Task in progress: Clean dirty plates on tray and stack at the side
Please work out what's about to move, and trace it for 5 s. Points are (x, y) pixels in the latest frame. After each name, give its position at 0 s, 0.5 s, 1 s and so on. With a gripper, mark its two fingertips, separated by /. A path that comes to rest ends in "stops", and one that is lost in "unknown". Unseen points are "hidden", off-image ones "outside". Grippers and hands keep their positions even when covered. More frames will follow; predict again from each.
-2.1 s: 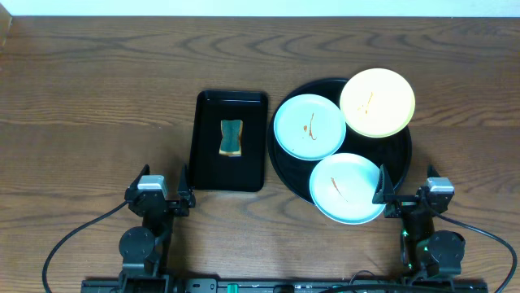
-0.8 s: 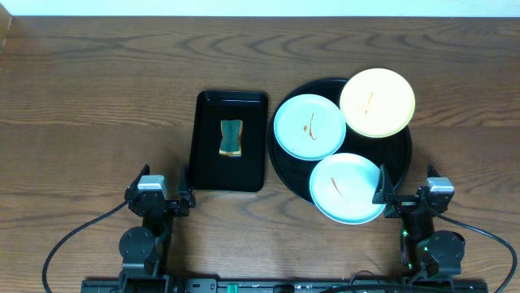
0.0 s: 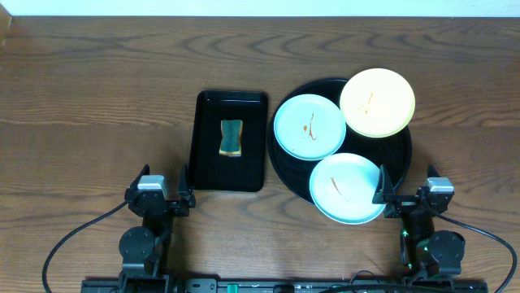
robot's left gripper: (150, 168)/(184, 168) (150, 169)/(184, 168) (153, 169)/(185, 166) (155, 149)/(187, 146) (166, 140)/(197, 138) (168, 134)/(199, 131) (174, 110)/(205, 108) (217, 122)/(245, 124) (221, 133)/(242, 134) (229, 137)/(240, 138) (232, 138)/(234, 138)
robot's right gripper: (384, 166)/(428, 168) (384, 166)/(428, 168) (385, 165)/(429, 167) (387, 165)/(429, 170) (385, 163)/(428, 171) (373, 157)/(413, 164) (369, 159)/(407, 166) (368, 160)/(405, 167) (368, 160)/(405, 167) (368, 160)/(405, 167) (372, 162)/(402, 167)

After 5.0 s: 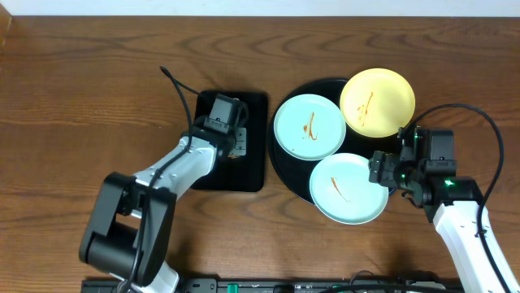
green and orange sponge: (231, 138) hidden hidden (230, 140) (230, 140) (230, 140) (230, 140) (230, 142) (231, 144) (227, 123) (225, 112)
light blue plate: (349, 188) (349, 188) (349, 187) (346, 177) (339, 164) (336, 164) (335, 165) (332, 164) stops
robot's left gripper: (232, 138)/(234, 138) (230, 132)/(232, 132) (229, 134)/(231, 134) (227, 137)/(229, 137) (227, 139)/(229, 139) (227, 139)/(229, 139) (227, 139)/(229, 139) (228, 142)/(229, 142) (229, 144)/(230, 144) (227, 122)/(229, 122) (227, 113)/(229, 113)
robot's right gripper: (372, 162)/(402, 168) (376, 161)/(401, 166) (372, 168)/(390, 171) (378, 173)/(378, 173) (373, 169)/(373, 169) (366, 165)/(378, 167) (367, 163)/(373, 164) (366, 163)/(366, 163) stops

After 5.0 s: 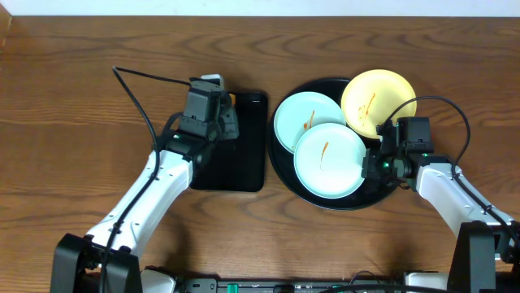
green and orange sponge: (225, 112) (249, 113) (254, 104) (263, 107) (288, 111) (340, 151) (322, 160) (318, 154) (314, 164) (281, 136) (246, 127)
light blue plate: (330, 160) (328, 161) (327, 161) (327, 161) (327, 162) (327, 163) (323, 164) (323, 165) (325, 164) (334, 158) (348, 151)
robot's left gripper: (227, 113)/(229, 113) (249, 107)/(250, 107) (251, 102)/(252, 101) (237, 110)/(239, 110) (290, 111)/(291, 111) (339, 150)/(340, 150) (317, 159)/(319, 159) (317, 147)/(318, 148) (315, 165)/(316, 165) (272, 122)/(274, 122) (223, 116)/(225, 115)
robot's right gripper: (365, 164)/(365, 164) (363, 165)/(363, 165) (363, 165)/(363, 165) (363, 165)/(363, 165) (362, 165)/(362, 165) (362, 167)/(362, 167) (358, 168)/(358, 168) (358, 169)/(358, 169) (358, 169)/(358, 169) (379, 149)/(379, 149) (396, 138)/(396, 138)

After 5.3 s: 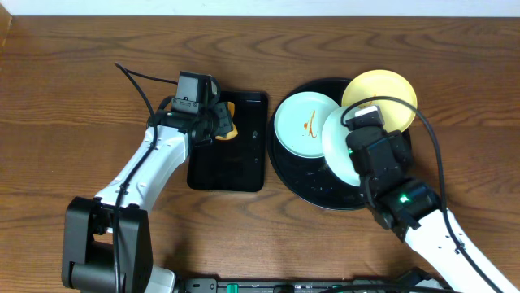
green and orange sponge: (226, 121) (226, 121) (226, 121) (226, 121) (226, 121) (226, 121) (226, 121) (249, 119) (289, 135) (325, 155) (309, 148)
light blue plate: (357, 146) (373, 141) (431, 147) (452, 147) (452, 141) stops
light blue plate: (310, 125) (310, 125) (310, 125) (310, 125) (310, 125) (310, 125) (308, 126) (303, 141) (306, 149) (310, 155) (310, 155)
robot's left gripper: (224, 120)/(225, 119) (224, 120)/(225, 119) (224, 120)/(225, 120) (224, 120)/(225, 120) (224, 120)/(225, 120) (224, 120)/(225, 120) (224, 120)/(225, 120) (245, 118)/(246, 118) (302, 129)/(303, 130) (322, 152)/(323, 153) (314, 153)/(315, 153)
robot's right gripper: (386, 132)/(386, 132) (399, 130)/(399, 130) (481, 152)/(481, 152) (498, 172)/(498, 172) (431, 134)/(443, 144) (347, 134)/(365, 140) (330, 146)/(335, 148) (334, 154)/(334, 154) (340, 161)/(340, 161) (343, 165)/(343, 165) (344, 167)/(344, 167)

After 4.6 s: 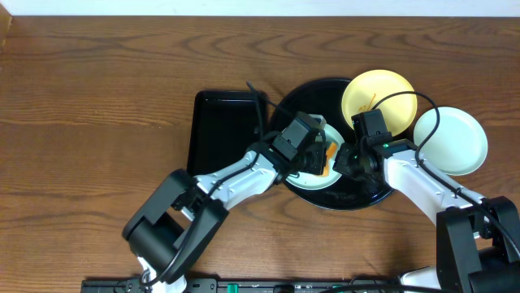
green and orange sponge: (327, 159) (305, 145) (285, 133) (244, 125) (231, 127) (232, 131) stops
light blue plate: (310, 155) (310, 155) (310, 156) (309, 153) (320, 136) (358, 131) (383, 129) (441, 133) (461, 141) (456, 140) (453, 140)
yellow plate: (379, 104) (379, 104) (379, 103) (378, 103) (379, 104) (379, 104) (379, 104) (379, 104) (379, 104) (379, 104) (371, 112)
robot's left gripper: (324, 157)/(326, 157) (303, 143)/(305, 143) (284, 130)/(285, 130) (240, 122)/(241, 122) (225, 123)/(227, 123) (227, 130)/(229, 130) stops
robot's right gripper: (343, 165)/(343, 165) (344, 168)/(344, 168) (344, 168)/(344, 168) (343, 159)/(343, 159) (360, 130)/(360, 130) (388, 123)/(388, 123) (420, 122)/(420, 122) (491, 153)/(491, 153) (489, 138)/(501, 149) (421, 117)/(437, 123) (407, 125)/(409, 126)

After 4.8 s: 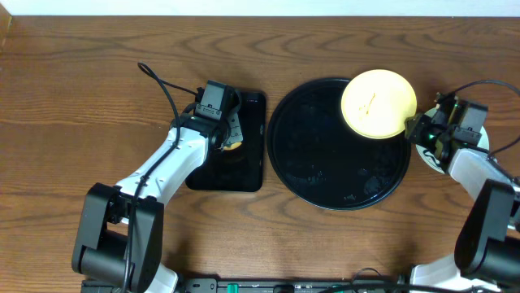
green and orange sponge: (232, 133) (235, 130) (250, 128) (311, 134) (321, 155) (306, 151) (264, 129) (230, 126) (223, 133) stops
yellow plate: (379, 104) (359, 123) (339, 141) (322, 153) (322, 155) (322, 155) (323, 152) (340, 127) (396, 113) (452, 124) (469, 130)
robot's left gripper: (227, 131)/(229, 131) (227, 131)/(229, 131) (244, 120)/(246, 120) (313, 131)/(314, 131) (328, 164)/(330, 165) (296, 144)/(297, 144) (264, 120)/(265, 120) (219, 119)/(221, 119) (224, 136)/(225, 136) (226, 133)/(228, 133) (228, 134)/(229, 134)
robot's right gripper: (408, 121)/(417, 125) (404, 126)/(404, 126) (371, 148)/(371, 148) (356, 155)/(356, 155) (356, 158)/(356, 158) (356, 160)/(356, 160) (359, 156)/(359, 156) (372, 123)/(372, 123) (447, 111)/(447, 111) (510, 142)/(510, 142) (518, 147)/(518, 147)

